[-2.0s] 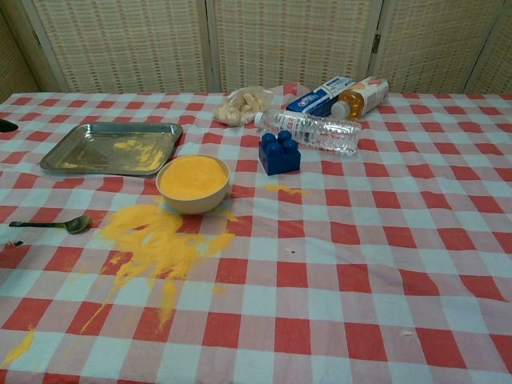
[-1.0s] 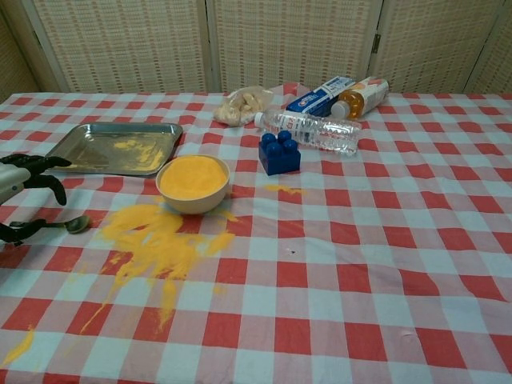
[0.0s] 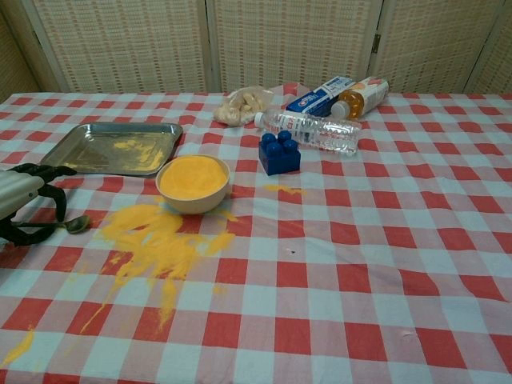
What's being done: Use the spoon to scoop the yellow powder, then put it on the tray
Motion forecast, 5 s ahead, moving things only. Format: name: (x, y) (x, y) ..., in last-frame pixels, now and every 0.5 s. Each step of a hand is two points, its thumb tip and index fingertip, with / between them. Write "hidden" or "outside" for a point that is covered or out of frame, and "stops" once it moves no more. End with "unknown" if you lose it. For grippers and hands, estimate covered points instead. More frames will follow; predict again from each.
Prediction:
dark metal spoon: (51, 225) (50, 226) (50, 214) (109, 177) (179, 170) (183, 177) (184, 179) (184, 179) (184, 179) (182, 182) (181, 186)
five-fingered robot hand: (54, 228)/(60, 221) (51, 227)/(54, 222) (50, 217)/(54, 212) (108, 178)/(112, 174) (172, 167)/(177, 163) (169, 164)/(177, 156) (145, 165)/(161, 152) (124, 171)/(143, 161) (129, 176)/(150, 164) (128, 181)/(149, 171) (125, 191)/(144, 184)

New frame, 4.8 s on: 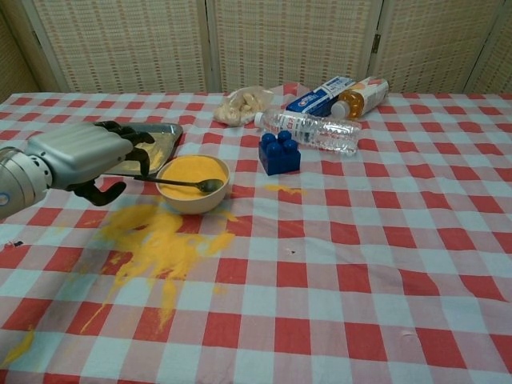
dark metal spoon: (181, 184) (181, 190) (187, 194) (200, 196) stops
five-fingered robot hand: (124, 185)/(145, 176) (125, 199)/(144, 197) (137, 211)/(154, 212) (159, 215)/(179, 206) (158, 213)/(182, 183) (173, 225)/(186, 199) (187, 226)/(195, 205) (191, 225)/(196, 209) (190, 221)/(194, 210) (188, 215)/(191, 209) (191, 214)/(192, 209)

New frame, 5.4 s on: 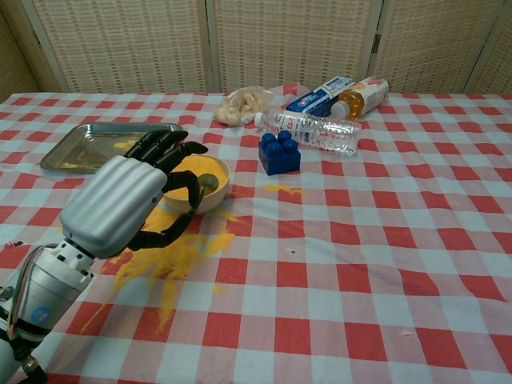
dark metal spoon: (202, 195) (203, 195) (204, 195) (202, 195) (197, 192) (188, 176) (191, 161) (199, 158) (190, 163) (184, 156) (184, 150)
five-fingered robot hand: (193, 213)/(194, 208) (195, 214)/(198, 209) (197, 214)/(200, 209) (196, 212)/(198, 207) (191, 203)/(193, 199) (181, 179)/(184, 175) (179, 157)/(181, 154) (181, 140)/(184, 135) (176, 140)/(180, 137) (170, 133)/(172, 129) (168, 128)/(170, 123)

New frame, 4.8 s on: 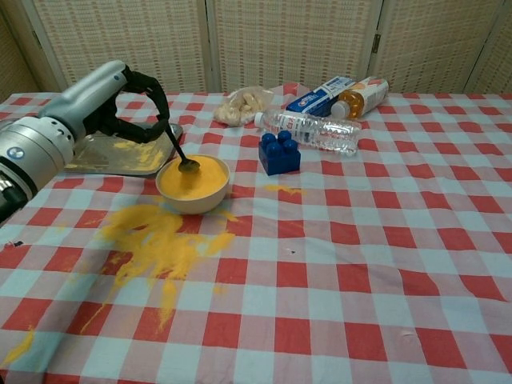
dark metal spoon: (180, 146) (188, 155) (181, 162) (179, 151) (178, 143) (179, 142) (180, 149) (183, 157) (183, 137) (178, 145) (177, 152)
five-fingered robot hand: (165, 124)/(166, 119) (172, 132)/(175, 127) (163, 140)/(167, 136) (159, 128)/(162, 123) (158, 120)/(160, 115) (159, 121)/(161, 117) (161, 131)/(163, 127) (162, 138)/(165, 134) (160, 117)/(162, 113) (157, 126)/(160, 122) (156, 138)/(159, 134)

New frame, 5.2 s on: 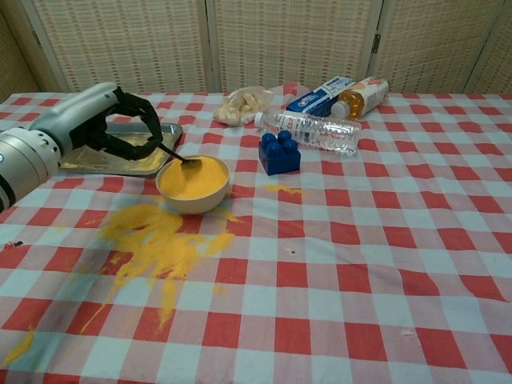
dark metal spoon: (177, 155) (179, 159) (181, 162) (176, 165) (170, 157) (171, 147) (169, 135) (157, 114) (130, 106) (127, 124) (124, 160)
five-fingered robot hand: (155, 143)/(158, 139) (154, 138)/(158, 134) (154, 138)/(158, 135) (146, 139)/(150, 136) (140, 133)/(144, 129) (141, 123)/(145, 120) (138, 111)/(141, 107) (124, 90)/(126, 85) (101, 86)/(105, 82) (101, 98)/(106, 94) (103, 96)/(113, 94)

